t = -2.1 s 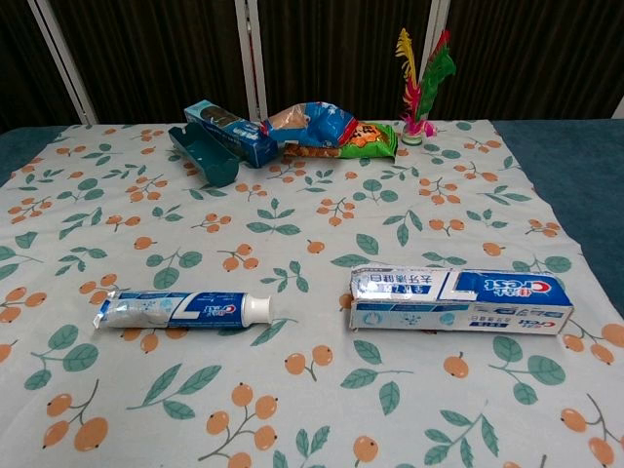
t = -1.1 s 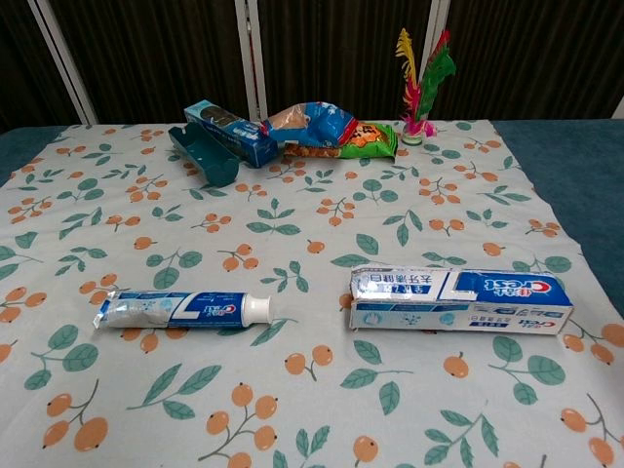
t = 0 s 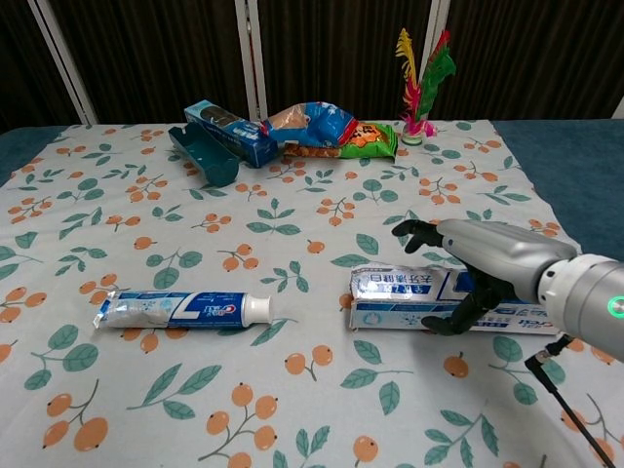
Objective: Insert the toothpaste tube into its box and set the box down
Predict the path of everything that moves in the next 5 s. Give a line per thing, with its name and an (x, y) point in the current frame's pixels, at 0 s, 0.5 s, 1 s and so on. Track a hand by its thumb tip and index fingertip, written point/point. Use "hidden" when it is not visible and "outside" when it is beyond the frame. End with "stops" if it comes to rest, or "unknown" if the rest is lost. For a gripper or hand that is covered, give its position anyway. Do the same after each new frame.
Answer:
blue and white toothpaste tube: (183, 309) (183, 309) (183, 309) (183, 309) (183, 309) (181, 308) (179, 272) (205, 162) (253, 57) (281, 38) (283, 49)
Crest toothpaste box: (460, 300) (460, 306) (469, 293) (523, 236) (537, 212) (555, 199) (554, 186) (538, 173) (509, 169) (500, 170) (505, 171)
left robot hand: outside outside outside outside (127, 313)/(159, 257) (148, 324)/(166, 283) (151, 287)/(156, 260) (173, 173)/(176, 143) (213, 64)/(218, 31) (237, 42)/(249, 8) (239, 50)/(254, 14)
right robot hand: (424, 322)/(394, 232) (428, 325)/(408, 269) (434, 303)/(423, 245) (492, 242)/(481, 177) (513, 221)/(503, 153) (534, 209)/(523, 141) (533, 195)/(527, 128) (515, 176)/(512, 112) (482, 170)/(480, 106) (470, 172)/(470, 109) (476, 172)/(477, 110)

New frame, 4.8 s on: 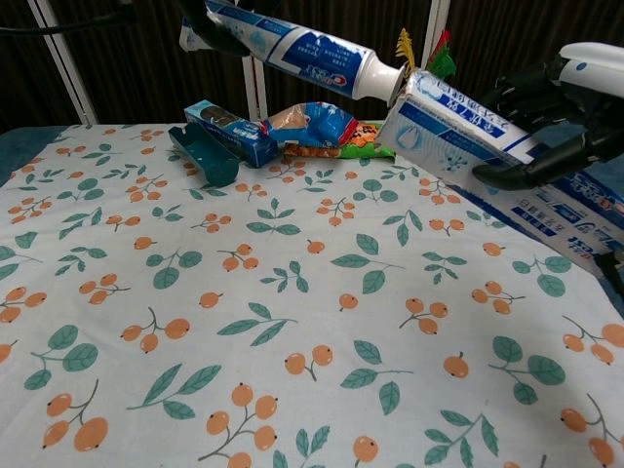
blue and white toothpaste tube: (291, 50) (271, 48) (307, 58) (371, 52) (408, 61) (418, 69) hidden hidden hidden hidden hidden
Crest toothpaste box: (504, 171) (507, 173) (513, 169) (533, 160) (537, 157) (526, 146) (528, 110) (552, 86) (572, 173) (532, 271) (455, 319)
left robot hand: (246, 52)/(261, 16) (230, 48)/(244, 13) (266, 56)/(285, 20) (332, 51)/(355, 17) (363, 53)/(388, 20) (372, 54)/(397, 20) outside outside outside outside outside
right robot hand: (475, 172)/(475, 109) (478, 174)/(480, 111) (482, 166)/(485, 105) (505, 151)/(515, 94) (510, 147)/(525, 96) (498, 130)/(516, 87) (496, 76)/(520, 51) (531, 38)/(553, 29) (562, 147)/(579, 118) (516, 264)/(524, 200) (458, 305)/(441, 207)

